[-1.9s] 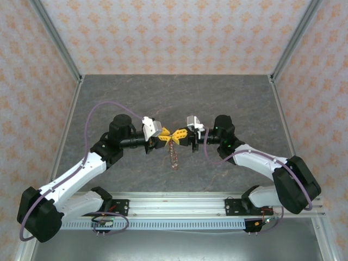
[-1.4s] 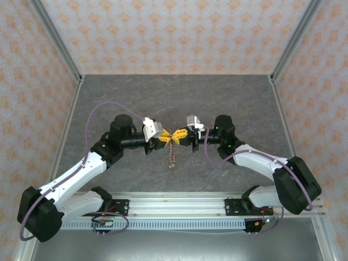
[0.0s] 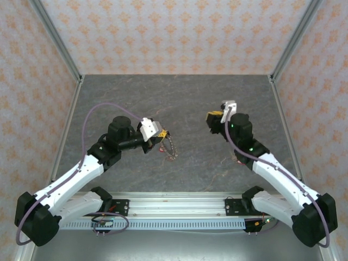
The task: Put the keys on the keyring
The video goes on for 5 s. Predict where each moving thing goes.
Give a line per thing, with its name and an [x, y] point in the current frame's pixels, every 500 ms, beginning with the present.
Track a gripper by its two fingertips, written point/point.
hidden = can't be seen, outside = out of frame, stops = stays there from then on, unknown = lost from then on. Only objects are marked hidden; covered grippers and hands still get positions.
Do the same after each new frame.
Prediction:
large metal keyring with small rings: [169, 146] [171, 149] [172, 152] stops
key with red tag: [162, 150] [162, 152] [163, 154] [164, 155] stops
key with red tag: [238, 161] [238, 161] [236, 161] [231, 162] [231, 163] [231, 163] hidden [229, 161] stops
robot's left gripper: [166, 133]/[166, 133] [167, 138]/[167, 138] [169, 139]/[169, 139] stops
robot's right gripper: [209, 113]/[212, 113] [243, 144]/[247, 147] [237, 157]/[239, 159] [232, 152]/[235, 154] [229, 160]/[233, 162] [228, 162]/[231, 164] [230, 162]/[230, 162] [227, 159]/[229, 160] stops

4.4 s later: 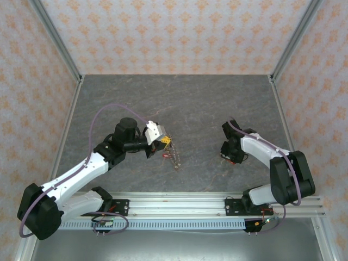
key with red tag: [229, 161] [229, 161] [229, 161] hidden hidden hidden hidden hidden [222, 152] stops
robot's right gripper: [226, 157]/[230, 159] [227, 157]/[231, 159] [228, 157]/[228, 157] [226, 156]/[227, 157] [226, 156]/[226, 156] [225, 150]/[225, 150] [221, 150]/[225, 150] [225, 151]/[229, 152] [221, 151]/[226, 152] [220, 153]/[222, 153] [219, 151]/[219, 151]

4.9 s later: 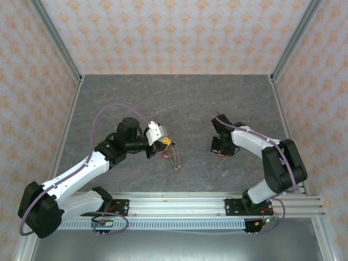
large metal keyring with small rings: [173, 153] [173, 153] [173, 153] [173, 153] [173, 153] [173, 153] [173, 153] [175, 154] [178, 158] stops
key with red tag: [165, 156] [165, 156] [165, 156] [165, 156] [165, 156] [165, 156] [165, 156] [166, 157] [171, 161] [172, 163] [174, 165]
key with red tag: [220, 154] [220, 154] [220, 154] [221, 154] [221, 154] [221, 154] hidden [203, 145] [196, 143] [190, 146] [184, 149]
robot's left gripper: [170, 142]/[170, 142] [170, 142]/[170, 142] [171, 142]/[171, 142] [171, 142]/[171, 142] [171, 142]/[171, 142] [171, 142]/[171, 142] [170, 142]/[170, 142] [172, 143]/[172, 143] [176, 147]/[176, 147] stops
robot's right gripper: [219, 152]/[219, 152] [217, 151]/[218, 151] [217, 152]/[218, 152] [217, 151]/[219, 151] [217, 152]/[219, 152] [216, 152]/[218, 152] [218, 152]/[218, 152] [207, 139]/[207, 139] [199, 138]/[199, 138] [190, 145]/[190, 145] [182, 147]/[182, 147]

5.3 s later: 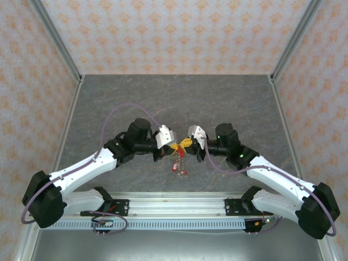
robot's left gripper: [178, 147]/[178, 147] [178, 147]/[178, 147] [178, 147]/[178, 147] [178, 147]/[178, 147] [179, 148]/[179, 148] [179, 148]/[179, 148] [180, 143]/[181, 145] [175, 140]/[177, 145] [174, 138]/[175, 144] [177, 140]/[178, 147] [179, 140]/[180, 146]
robot's right gripper: [181, 144]/[181, 144] [183, 143]/[183, 143] [185, 144]/[186, 141] [188, 145]/[191, 141] [182, 149]/[184, 142] [181, 146]/[181, 146] stops

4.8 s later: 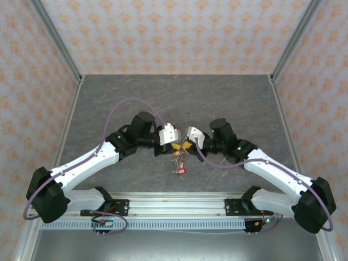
robot's left gripper: [179, 140]/[180, 146] [179, 139]/[180, 145] [178, 139]/[179, 146] [178, 139]/[179, 146] [178, 140]/[179, 146] [177, 140]/[178, 147] [177, 140]/[178, 147] [177, 140]/[178, 146] [179, 144]/[180, 150] [180, 146]/[180, 146] [182, 147]/[182, 147]

